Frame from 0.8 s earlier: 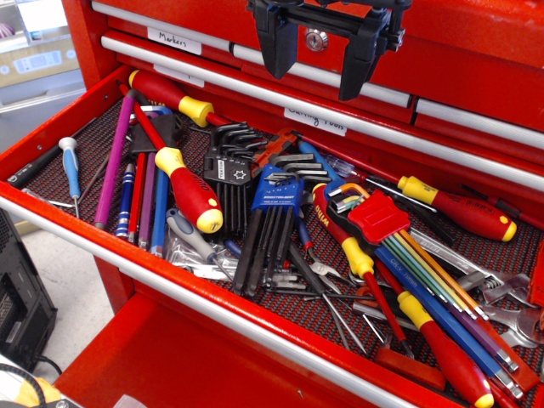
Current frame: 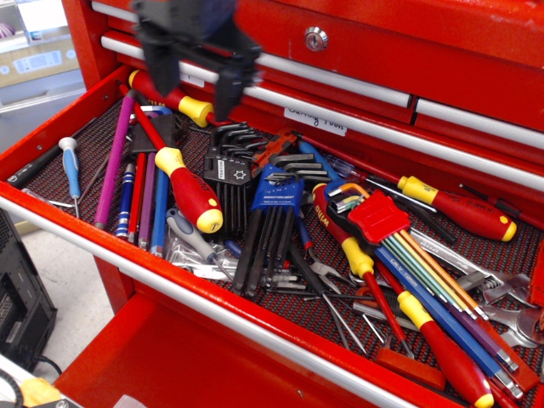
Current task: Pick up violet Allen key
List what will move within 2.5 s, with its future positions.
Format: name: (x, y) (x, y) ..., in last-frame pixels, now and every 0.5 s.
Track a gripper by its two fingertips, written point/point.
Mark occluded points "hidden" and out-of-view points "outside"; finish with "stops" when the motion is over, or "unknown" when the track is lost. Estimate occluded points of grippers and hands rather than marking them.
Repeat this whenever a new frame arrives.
violet Allen key: (115, 158) (115, 158) (115, 158) (115, 158) (115, 159) (98, 130)
black robot gripper: (165, 95)/(220, 121) (113, 126)/(163, 142) (97, 147)/(142, 159) (92, 158)/(133, 167) (99, 166)/(127, 171) (93, 132)/(115, 139)

